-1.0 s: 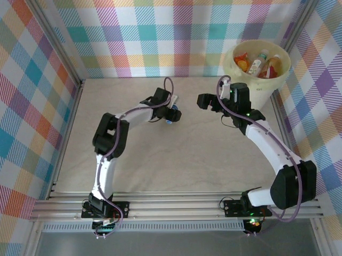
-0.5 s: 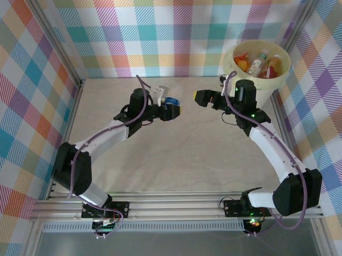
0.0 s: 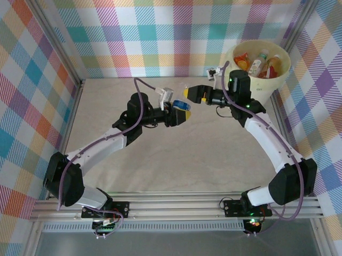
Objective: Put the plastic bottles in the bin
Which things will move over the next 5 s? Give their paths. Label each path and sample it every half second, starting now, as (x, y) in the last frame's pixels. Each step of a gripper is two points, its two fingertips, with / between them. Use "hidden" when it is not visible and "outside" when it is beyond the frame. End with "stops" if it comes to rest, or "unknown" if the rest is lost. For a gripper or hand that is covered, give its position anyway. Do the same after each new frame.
clear bottle with blue label: (182, 103) (189, 100) (196, 97) (203, 93) (234, 71) (255, 59) (255, 57) (247, 61) (244, 63) stops
robot's left gripper: (185, 109)/(190, 113) (189, 110)/(193, 115) (187, 109)/(195, 115) (176, 109)/(189, 114) (152, 110)/(169, 112) (148, 112)/(165, 113) (146, 114)/(163, 115) (144, 116)/(162, 116) (144, 117)/(161, 117) (139, 117)/(157, 115) (135, 118)/(153, 115)
robot's right gripper: (184, 93)/(193, 93) (181, 93)/(187, 95) (184, 91)/(189, 93) (201, 82)/(209, 84) (240, 57)/(251, 59) (263, 46)/(274, 51) (256, 45)/(266, 50) (246, 50)/(260, 57) (250, 47)/(269, 54) (247, 58)/(267, 63) (247, 63)/(267, 67)

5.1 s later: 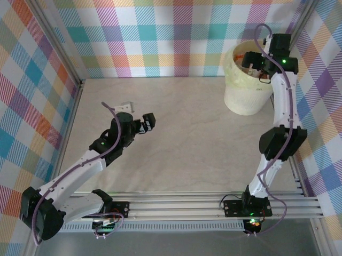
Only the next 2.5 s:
robot's left gripper: (131, 118)/(150, 115) (92, 123)/(113, 115) (89, 138)/(108, 130) (102, 131)/(121, 127) stops
robot's right gripper: (248, 61)/(268, 65) (246, 88)/(267, 92) (237, 125)/(254, 132) (229, 123)/(246, 125) (225, 123)/(242, 123) (225, 123)/(242, 123)

